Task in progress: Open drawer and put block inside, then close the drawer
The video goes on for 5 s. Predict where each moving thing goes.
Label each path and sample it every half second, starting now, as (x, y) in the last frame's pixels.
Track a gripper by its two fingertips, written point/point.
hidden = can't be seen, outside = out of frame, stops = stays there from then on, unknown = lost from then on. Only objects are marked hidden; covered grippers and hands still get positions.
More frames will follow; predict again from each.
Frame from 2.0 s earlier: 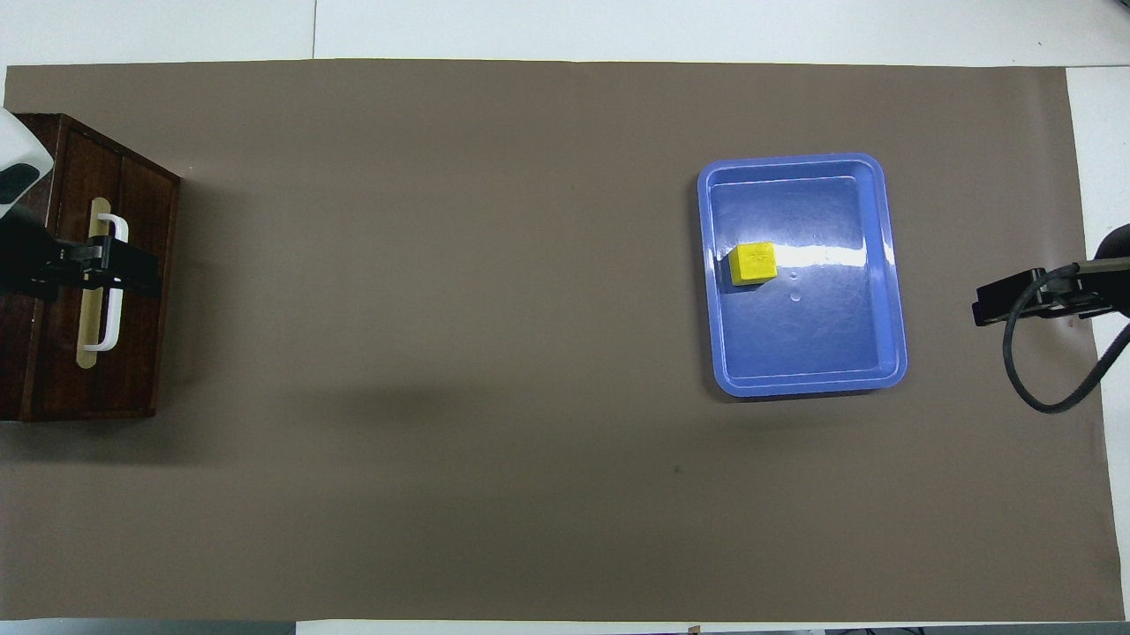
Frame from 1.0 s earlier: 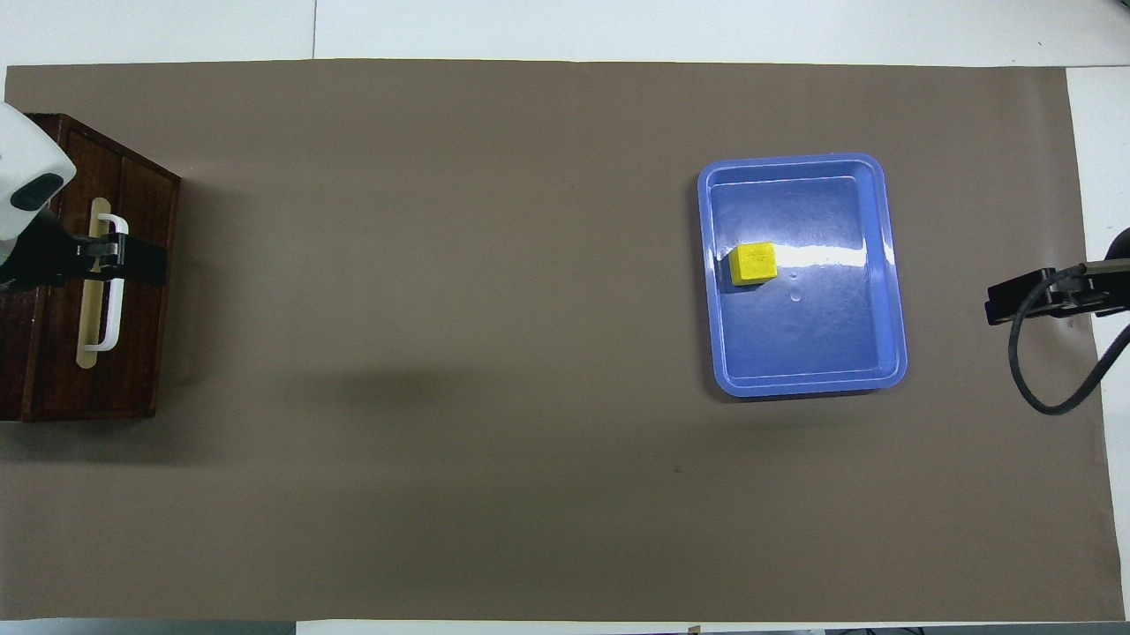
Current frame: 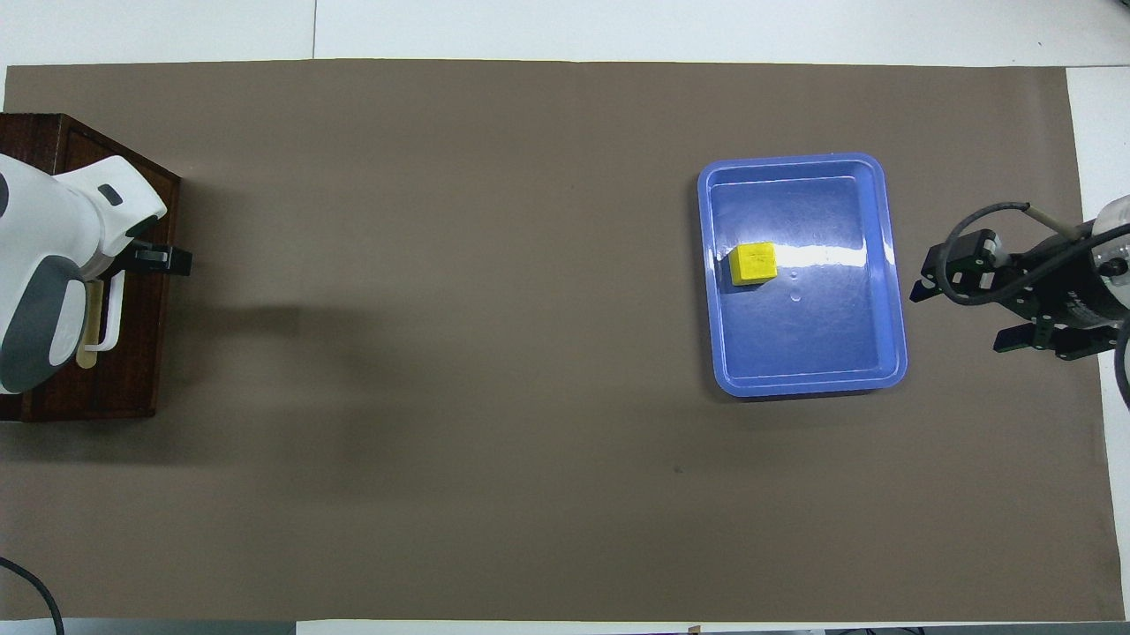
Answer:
yellow block: (754, 263) (754, 263) (754, 263) (754, 263) (754, 263) (754, 263) (753, 261) (751, 257) (753, 247) (727, 226) (614, 240)
wooden drawer with white handle: (74, 279) (74, 279) (84, 279) (113, 279) (131, 279) stops
robot's left gripper: (169, 261)/(86, 251) (191, 268)/(113, 255) (229, 262)/(153, 248) (299, 268)/(226, 256) (305, 270)/(232, 259) (276, 258)/(190, 257) (312, 261)/(234, 312) (360, 249)/(328, 331) (366, 239)/(355, 318) (367, 238)/(360, 317) (365, 235)/(366, 314)
robot's right gripper: (998, 338)/(919, 294) (864, 315)/(831, 246) (805, 308)/(784, 244) (790, 294)/(772, 232) (776, 284)/(761, 223) (770, 282)/(756, 222) (762, 283)/(748, 225) (754, 272)/(746, 237) (756, 264)/(748, 229) (747, 244)/(736, 206) (622, 261)/(612, 220)

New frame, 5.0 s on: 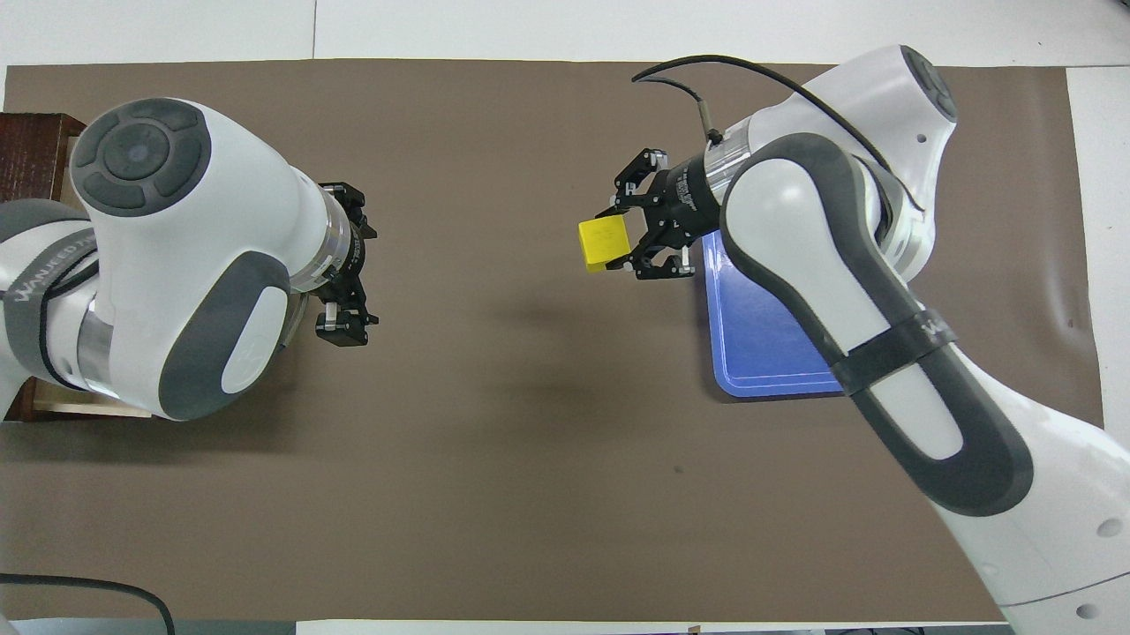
yellow block: (604, 242) (529, 267) (503, 272) (506, 269) (507, 268) (508, 268) (503, 273) (415, 267) (190, 262) (76, 278) (120, 303)
robot's left gripper: (366, 235)/(368, 314) (435, 227)/(446, 301) (471, 231)/(486, 304) (481, 241)/(497, 313) (485, 246)/(500, 302) (489, 252)/(500, 295) (491, 252)/(501, 296) (402, 244)/(407, 290) (168, 230)/(162, 283) (74, 249)/(66, 298) (117, 275)/(110, 320)
robot's right gripper: (612, 262)/(602, 221) (537, 288)/(529, 247) (508, 294)/(502, 252) (510, 293)/(504, 250) (511, 292)/(505, 249) (512, 292)/(506, 250) (522, 296)/(517, 223) (531, 285)/(527, 211) (621, 249)/(612, 172) (730, 264)/(691, 192) (869, 263)/(800, 218)

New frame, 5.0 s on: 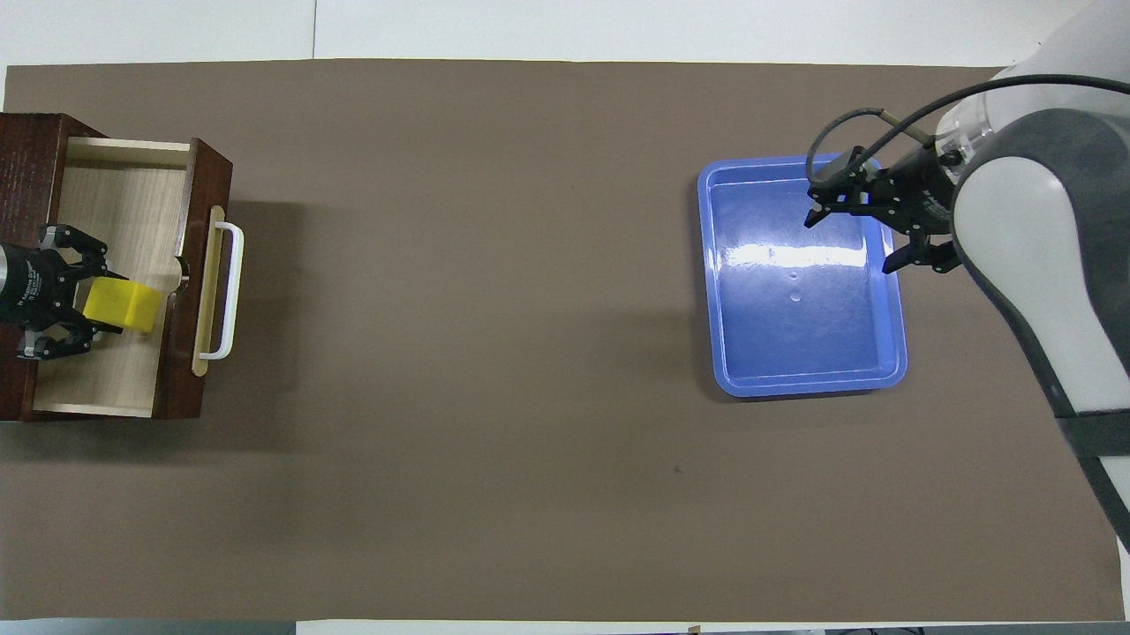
wooden drawer with white handle: (131, 279) (131, 279) (131, 279) (131, 279) (120, 279) (91, 279) (74, 279) stops
robot's left gripper: (118, 277)/(111, 321) (124, 284)/(116, 334) (132, 221)/(115, 300) (230, 244)/(207, 315) (215, 245)/(194, 314) (133, 237)/(118, 309) (81, 242)/(73, 314) (101, 238)/(75, 310) (123, 279)/(44, 333) (179, 311)/(91, 337) (196, 301)/(109, 323)
robot's right gripper: (880, 262)/(810, 220) (1002, 260)/(914, 253) (1084, 298)/(985, 308) (1101, 299)/(1003, 309) stops

